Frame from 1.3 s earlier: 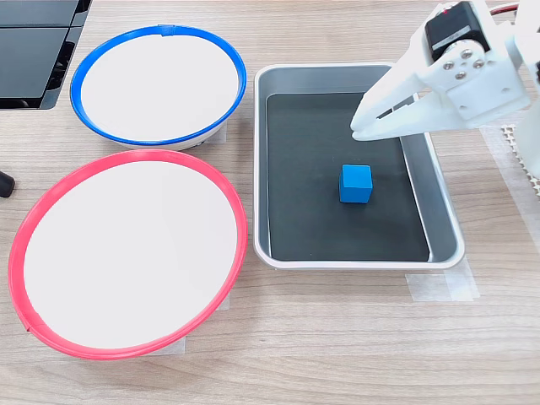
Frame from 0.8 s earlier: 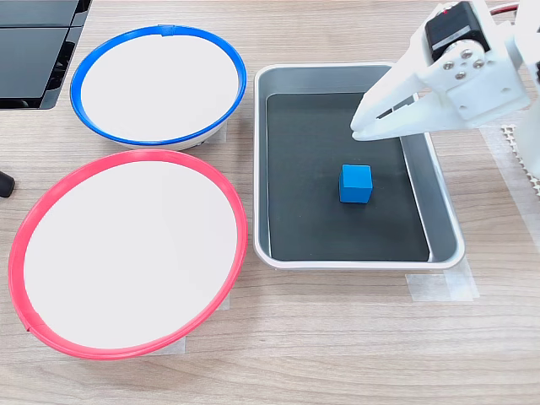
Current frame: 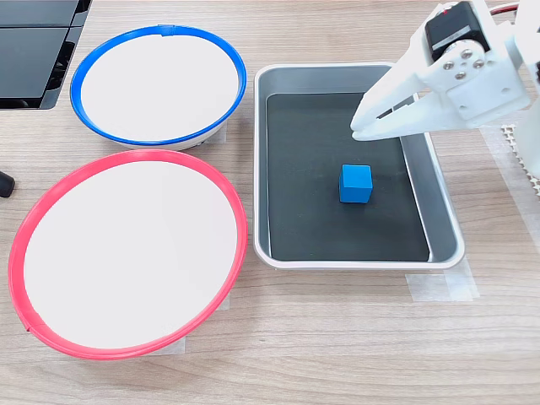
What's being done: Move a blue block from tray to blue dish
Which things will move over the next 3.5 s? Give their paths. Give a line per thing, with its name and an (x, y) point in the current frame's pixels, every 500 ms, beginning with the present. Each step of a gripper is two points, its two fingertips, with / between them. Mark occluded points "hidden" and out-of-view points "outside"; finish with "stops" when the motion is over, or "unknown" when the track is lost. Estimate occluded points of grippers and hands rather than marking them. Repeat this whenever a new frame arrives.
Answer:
blue block: (356, 183) (356, 183) (355, 181) (349, 169) (270, 135) (172, 95) (153, 87) (153, 87)
white robot gripper: (353, 128)/(354, 138) (339, 148)/(367, 151) (327, 164)/(376, 162) (328, 166)/(368, 162) (236, 118)/(292, 121) (120, 58)/(198, 69) (266, 104)/(285, 116) (339, 137)/(340, 146)

